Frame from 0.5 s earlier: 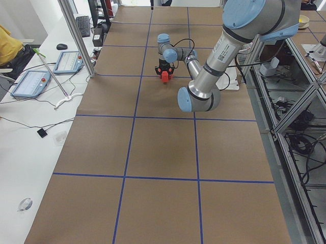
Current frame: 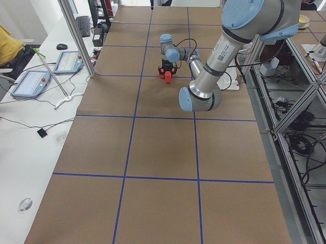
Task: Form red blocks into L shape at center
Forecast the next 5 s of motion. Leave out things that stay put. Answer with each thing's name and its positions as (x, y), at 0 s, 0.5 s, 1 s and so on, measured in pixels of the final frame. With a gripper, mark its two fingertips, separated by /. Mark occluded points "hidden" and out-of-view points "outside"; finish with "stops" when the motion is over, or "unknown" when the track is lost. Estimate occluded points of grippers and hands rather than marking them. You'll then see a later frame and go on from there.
red block: (168, 77) (167, 77) (166, 77) (164, 76) (162, 76) (161, 77) stops
robot's left gripper: (165, 79)/(171, 79) (167, 78)/(174, 78) (163, 79)/(170, 78) (161, 79)/(167, 79) (159, 78)/(165, 78) (158, 78)/(165, 77) (158, 78)/(165, 77) (158, 77)/(165, 77) (157, 76)/(165, 76) (150, 70)/(161, 71) (131, 77)/(144, 76)

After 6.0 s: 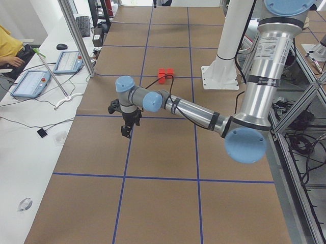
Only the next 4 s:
robot's left gripper: (130, 145)/(138, 133) (144, 174)/(149, 157) (150, 174)/(155, 155) (150, 172)/(154, 154) (152, 173)/(156, 155) (152, 175)/(156, 156) (152, 176)/(157, 157) stops

